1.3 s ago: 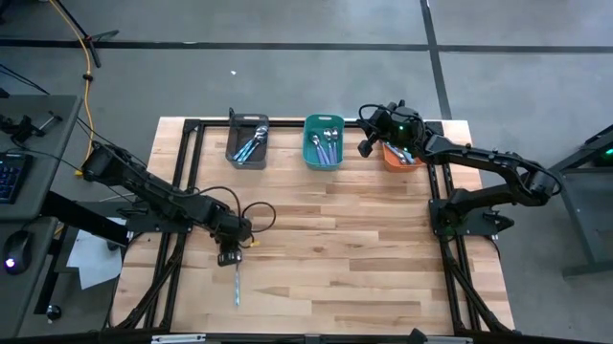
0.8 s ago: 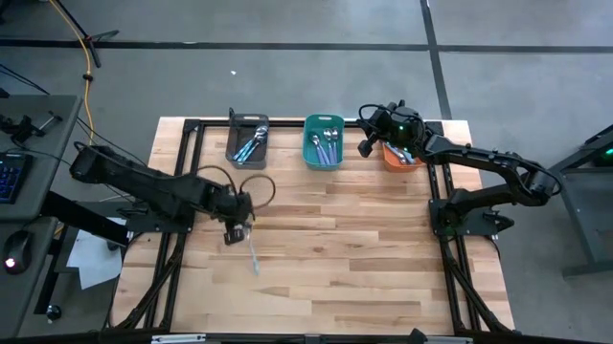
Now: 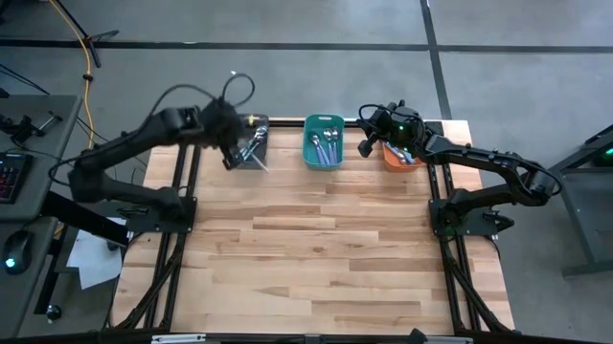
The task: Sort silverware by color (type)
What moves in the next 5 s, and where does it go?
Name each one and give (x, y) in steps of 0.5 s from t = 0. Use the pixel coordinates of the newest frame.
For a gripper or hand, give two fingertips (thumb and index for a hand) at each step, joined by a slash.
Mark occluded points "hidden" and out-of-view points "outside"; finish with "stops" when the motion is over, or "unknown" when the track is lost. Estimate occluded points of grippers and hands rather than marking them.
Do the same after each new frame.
robot's left gripper: (237, 140)/(237, 140) (239, 117)/(239, 117) (241, 127)/(241, 127) (238, 120)/(240, 123) (254, 127)/(254, 128) (253, 123)/(253, 123) (252, 113)/(252, 113) (266, 121)/(266, 121) (263, 144)/(263, 144) (265, 166)/(265, 166) (258, 177)/(258, 177)
robot's right gripper: (356, 121)/(356, 121) (356, 121)/(356, 121) (356, 121)/(356, 121) (356, 121)/(356, 121) (356, 121)/(356, 121) (356, 121)/(356, 121) (356, 121)/(356, 121) (353, 140)/(353, 140) (361, 153)/(361, 153) (376, 159)/(376, 159) (379, 165)/(379, 165)

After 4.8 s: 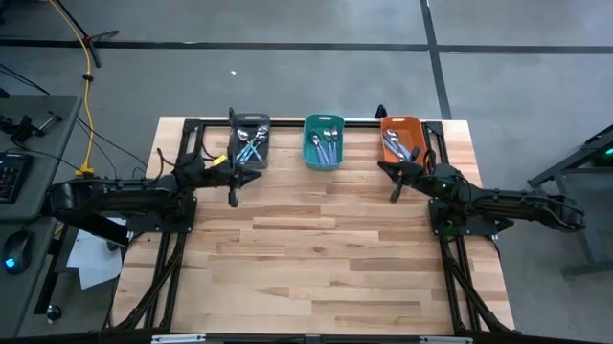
human hand: outside outside outside outside outside outside outside outside (30, 271)/(18, 253) (28, 258)/(21, 242) (28, 258)/(17, 242)
robot's left gripper: (262, 174)/(262, 174) (254, 177)/(254, 177) (244, 168)/(244, 168) stops
robot's right gripper: (378, 163)/(378, 163) (383, 165)/(383, 165) (385, 164)/(385, 164) (388, 161)/(388, 161) (394, 161)/(394, 161) (388, 168)/(388, 168) stops

